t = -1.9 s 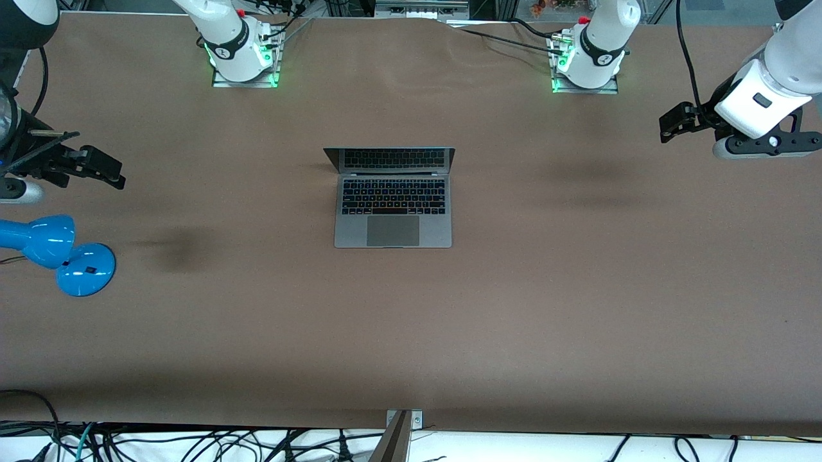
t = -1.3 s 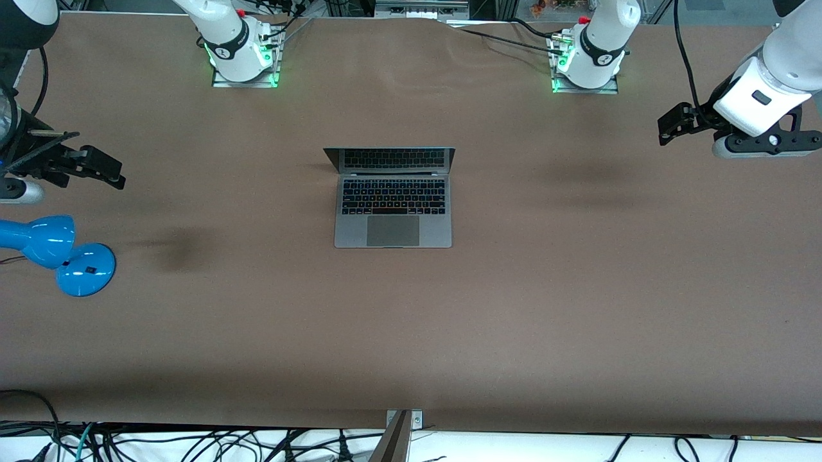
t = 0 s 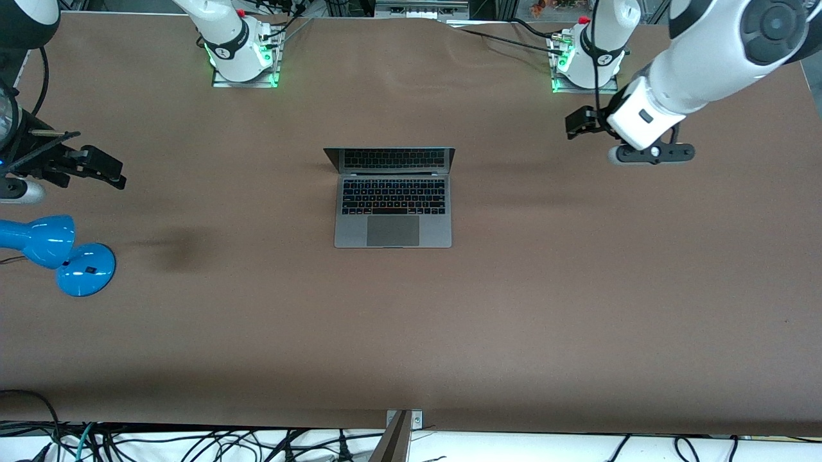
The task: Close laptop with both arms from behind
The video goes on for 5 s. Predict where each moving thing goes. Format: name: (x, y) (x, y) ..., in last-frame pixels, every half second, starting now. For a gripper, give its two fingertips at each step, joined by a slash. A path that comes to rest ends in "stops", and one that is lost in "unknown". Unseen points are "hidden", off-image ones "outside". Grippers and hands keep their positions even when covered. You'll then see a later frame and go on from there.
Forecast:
robot's left gripper: (569, 134)/(613, 133) (532, 129)/(575, 128) (492, 133)/(532, 131) (457, 125)/(495, 119) (436, 132)/(459, 126) (443, 135)/(443, 135) (441, 146)/(441, 146) (445, 161)/(445, 161) (447, 178)/(448, 177) (449, 191)/(449, 191) (448, 200)/(448, 200)
robot's right gripper: (70, 183)/(122, 185) (145, 174)/(192, 165) (241, 157)/(284, 138) (306, 133)/(327, 125) (334, 121)/(336, 120) (337, 127)/(339, 126) (341, 137)/(344, 137) (343, 147)/(345, 147) (337, 158)/(339, 157) (326, 178)/(328, 177) (334, 191)/(334, 191)

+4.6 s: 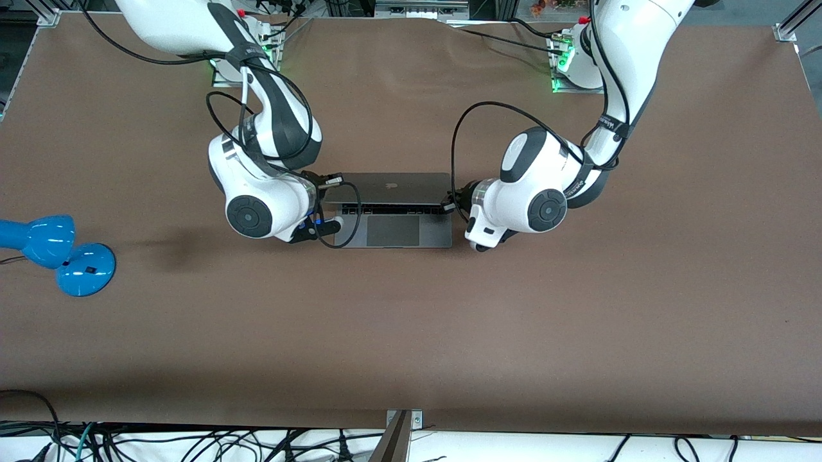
robot's left gripper: (448, 193)/(448, 193) (448, 201)/(448, 200) (447, 204)/(447, 204) (447, 209)/(447, 209) (447, 215)/(447, 215) (448, 222)/(448, 222) (445, 226)/(446, 225) (446, 226)/(447, 226) (448, 244)/(464, 235) (486, 247)/(519, 231) (528, 229)/(568, 219)
robot's right gripper: (327, 180)/(329, 179) (335, 195)/(335, 195) (336, 204)/(337, 204) (337, 215)/(337, 215) (339, 224)/(339, 224) (340, 228)/(341, 228) (342, 233)/(342, 233) (343, 234)/(343, 234) (337, 238)/(348, 234) (286, 239)/(323, 227) (159, 215)/(206, 209)

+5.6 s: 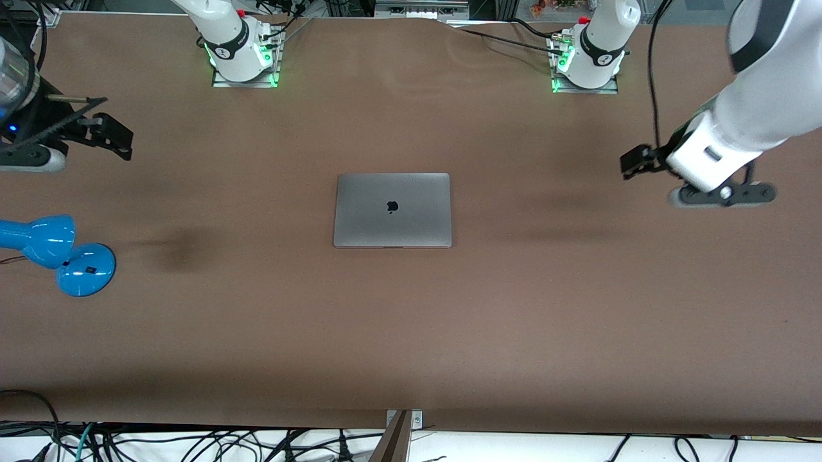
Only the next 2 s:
robot's left gripper: (624, 175)/(675, 173) (661, 133)/(715, 131) (647, 129)/(702, 128) (638, 142)/(691, 141) (625, 149)/(678, 147)
robot's right gripper: (70, 154)/(128, 157) (61, 135)/(115, 141) (64, 151)/(117, 155) (71, 143)/(123, 147) (72, 136)/(123, 140)

